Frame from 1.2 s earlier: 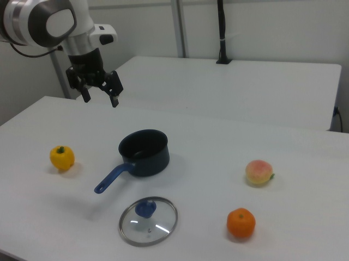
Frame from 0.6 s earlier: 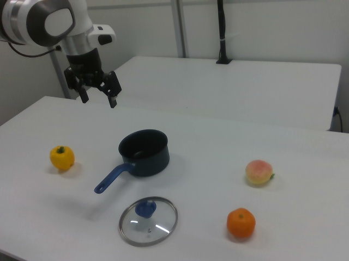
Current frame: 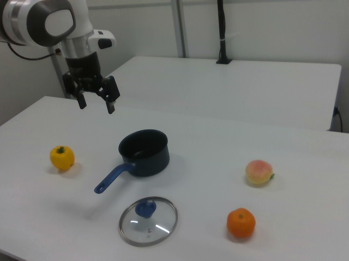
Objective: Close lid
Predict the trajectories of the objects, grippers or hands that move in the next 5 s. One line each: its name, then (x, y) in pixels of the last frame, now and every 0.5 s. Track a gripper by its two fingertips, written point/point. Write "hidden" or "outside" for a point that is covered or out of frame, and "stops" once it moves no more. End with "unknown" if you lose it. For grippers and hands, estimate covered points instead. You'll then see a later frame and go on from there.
glass lid with blue knob: (148, 221) (148, 221) (148, 221) (148, 221) (148, 221) (148, 221) (148, 220) (147, 220) (146, 207) (143, 179) (141, 150)
gripper: (112, 112)/(86, 108) (114, 111)/(88, 108) (122, 116)/(96, 113) (127, 130)/(101, 126) (136, 170)/(109, 164) (147, 196)/(120, 193) (157, 205)/(130, 203) (158, 211)/(137, 212) (160, 211)/(142, 211) (163, 159)/(145, 159) (155, 129)/(138, 127)

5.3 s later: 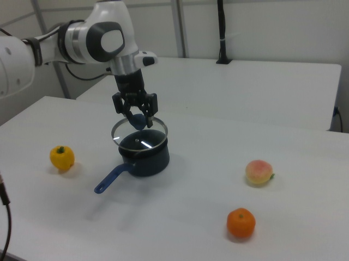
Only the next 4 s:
glass lid with blue knob: (140, 133) (137, 141) (141, 141) stops
gripper: (150, 127)/(135, 126) (147, 134)/(132, 136) (151, 132)/(137, 135) (153, 134)/(139, 137) (151, 134)/(137, 137) (151, 135)/(137, 138) (153, 127)/(133, 131) (132, 112)/(112, 109) (100, 100)/(79, 92)

